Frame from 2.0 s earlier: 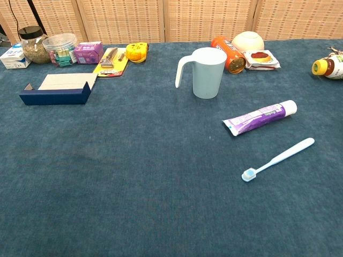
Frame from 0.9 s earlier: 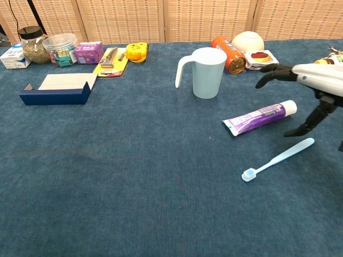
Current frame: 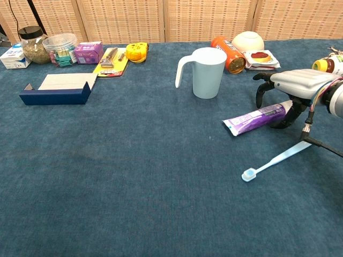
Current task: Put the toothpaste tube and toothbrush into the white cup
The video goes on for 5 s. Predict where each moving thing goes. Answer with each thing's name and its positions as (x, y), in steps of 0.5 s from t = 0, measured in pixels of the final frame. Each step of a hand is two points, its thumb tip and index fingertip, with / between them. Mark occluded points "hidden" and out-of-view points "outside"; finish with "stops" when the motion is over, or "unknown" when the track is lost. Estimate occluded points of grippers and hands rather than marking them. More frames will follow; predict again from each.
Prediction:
purple toothpaste tube: (260, 118) (259, 116) (282, 77) (282, 36) (254, 12) (225, 7) (207, 17) (201, 22) (200, 32) (210, 45) (218, 56)
five-fingered robot hand: (271, 127)/(259, 107) (269, 118)/(263, 105) (290, 79)/(285, 61) (289, 33)/(282, 20) (260, 8)/(254, 0) (230, 3)/(225, 0) (211, 14)/(207, 3) (205, 16)/(203, 7) (204, 26)/(205, 19) (217, 46)/(217, 36) (225, 59)/(227, 46)

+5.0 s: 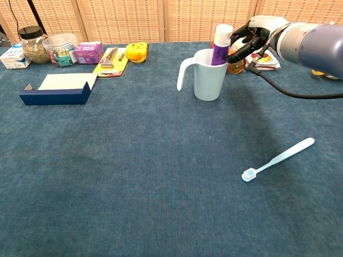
purple toothpaste tube: (218, 56) (212, 59) (204, 60) stops
light blue toothbrush: (278, 159) (278, 159) (278, 159) (278, 159) (278, 159) (278, 159) (278, 159) (278, 159) (278, 159) (275, 130) (274, 71)
five-fingered robot hand: (225, 59)/(227, 46) (223, 53)/(221, 43) (239, 35)/(227, 27) (301, 24)/(281, 21) (340, 117)/(310, 100) (327, 150)/(307, 129) (315, 155)/(299, 139) (306, 151)/(300, 144) (303, 152)/(301, 146) (303, 127)/(301, 119) (304, 70)/(304, 60)

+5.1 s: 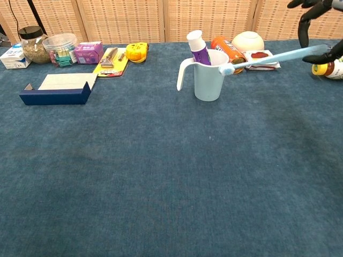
light blue toothbrush: (274, 59) (245, 19) (244, 8) (246, 4) (245, 10) (247, 13) (246, 15) (240, 23) (234, 34) (222, 44) (218, 66)
five-fingered robot hand: (304, 59)/(305, 48) (276, 22)/(282, 11) (275, 6)/(280, 0) (274, 0)/(278, 0) (268, 3)/(271, 0) (266, 2)/(268, 0) (264, 0)/(265, 0) (258, 5)/(257, 3) (250, 14)/(248, 8) (234, 21)/(230, 15) (236, 16)/(215, 6)

